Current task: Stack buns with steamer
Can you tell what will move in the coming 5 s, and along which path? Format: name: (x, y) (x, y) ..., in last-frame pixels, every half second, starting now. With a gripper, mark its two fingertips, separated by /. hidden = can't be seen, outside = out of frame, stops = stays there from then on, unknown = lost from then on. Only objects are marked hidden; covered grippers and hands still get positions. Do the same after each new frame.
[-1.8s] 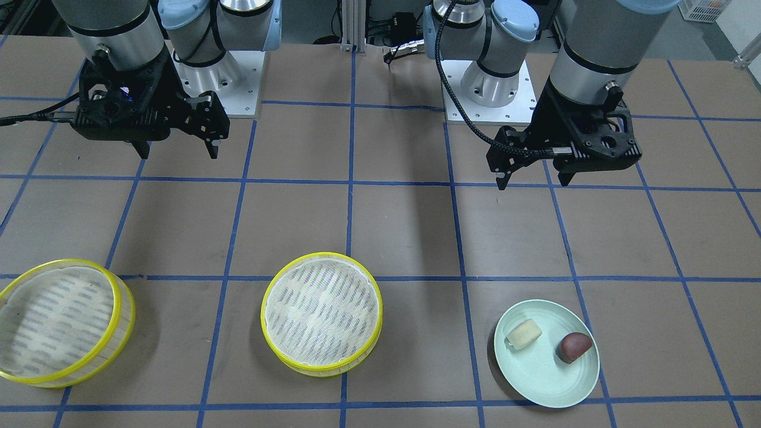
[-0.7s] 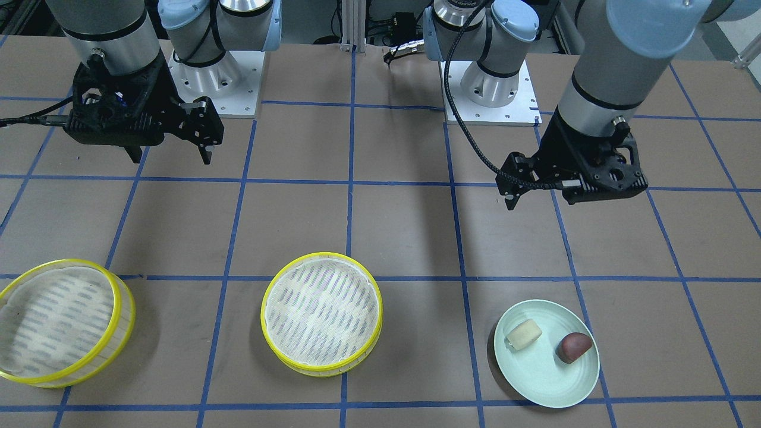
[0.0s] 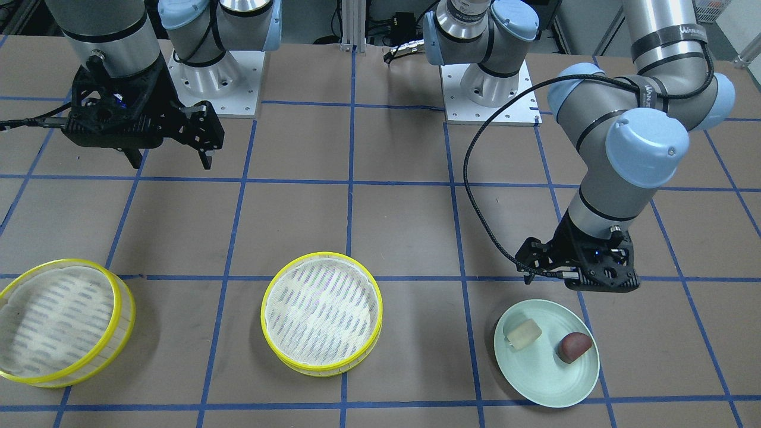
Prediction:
white bun: (523, 334) (523, 334) (523, 334) (527, 338) (537, 346) (494, 352) (436, 346) (379, 324) (361, 316) stops
robot's left gripper: (578, 292)/(527, 288) (557, 321)/(511, 312) (555, 335)/(513, 326) (543, 336)/(522, 331) (539, 338)/(537, 337) (529, 351)/(526, 351) (424, 342)/(422, 343) (362, 323)/(360, 324) (365, 300)/(345, 313) (406, 300)/(365, 320) (545, 309)/(495, 316)
robot's right gripper: (206, 165)/(143, 164) (206, 166)/(142, 165) (209, 172)/(146, 171) (207, 174)/(145, 172) (206, 175)/(143, 174) (205, 177)/(143, 174) (202, 179)/(140, 176) (201, 176)/(139, 170) (206, 175)/(145, 170) (204, 178)/(142, 173) (121, 228)/(56, 224)

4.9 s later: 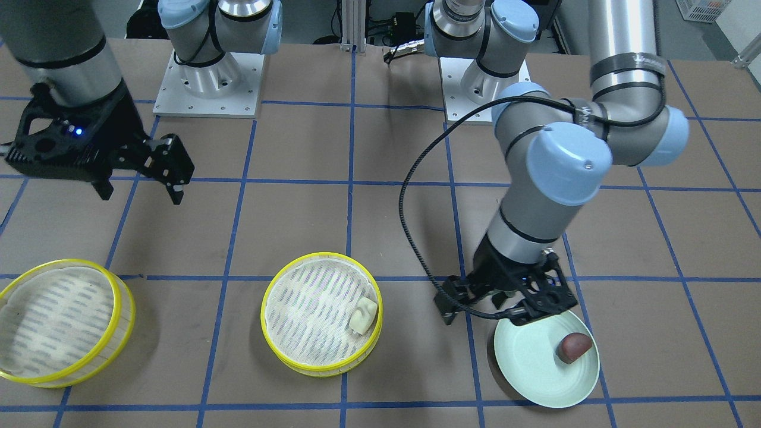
brown bun: (574, 346) (574, 346) (574, 346) (574, 346) (575, 347) (585, 353) (586, 329) (583, 290) (580, 256) stops
yellow-rimmed steamer tray: (63, 322) (63, 322) (63, 322) (63, 322) (64, 321) (63, 320) (123, 316) (218, 309) (304, 302) (325, 289) (325, 291)
robot's left gripper: (528, 308)/(479, 318) (610, 323)/(556, 317) (607, 355)/(556, 341) (588, 355)/(543, 339) (585, 353)/(561, 343) (585, 351)/(577, 351) (589, 338)/(582, 339) (583, 285)/(579, 287) (580, 256)/(576, 258) stops
robot's right gripper: (142, 218)/(77, 214) (22, 301)/outside (5, 321)/outside (13, 319)/outside (12, 317)/outside outside (15, 312)/(10, 312) (121, 296)/(117, 295) (249, 271)/(245, 269) (274, 258)/(271, 257) (273, 261)/(269, 260)

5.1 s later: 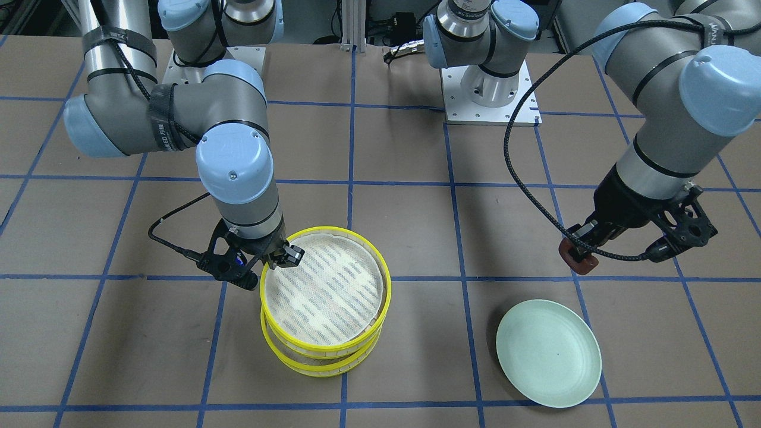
yellow-rimmed steamer tray: (325, 291) (317, 296) (318, 298) (321, 300) (322, 302) (321, 302) (320, 302) (318, 302) (316, 301) stops
robot's right gripper: (273, 262)/(269, 261) (264, 267)/(260, 265) (261, 275)/(257, 273) (268, 278)/(264, 277) (269, 278)/(266, 277) (268, 279)/(264, 278) (267, 278)/(264, 276) (266, 274)/(263, 273) (266, 273)/(263, 271) (261, 273)/(257, 271) (259, 274)/(255, 273)

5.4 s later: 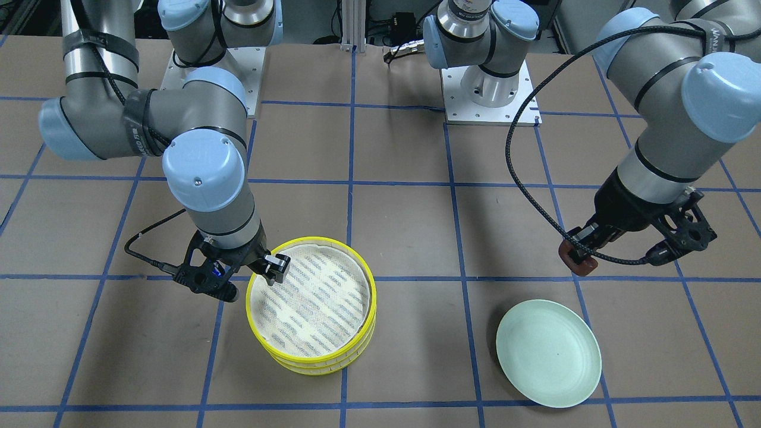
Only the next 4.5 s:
brown bun: (578, 257) (526, 268) (474, 280) (400, 289) (321, 298) (306, 312) (290, 326) (284, 331) stops
robot's left gripper: (577, 258)/(573, 260) (568, 262)/(564, 264) (494, 279)/(490, 281) (375, 293)/(371, 295) (341, 287)/(318, 296) (355, 275)/(310, 289) (365, 271)/(320, 284) (418, 272)/(369, 283) (542, 240)/(487, 248) (591, 193)/(536, 204)
robot's right gripper: (270, 277)/(241, 266) (244, 229)/(192, 215) (216, 145)/(152, 141) (190, 134)/(123, 137) (188, 137)/(122, 140) (187, 137)/(119, 140) (185, 136)/(118, 138) stops

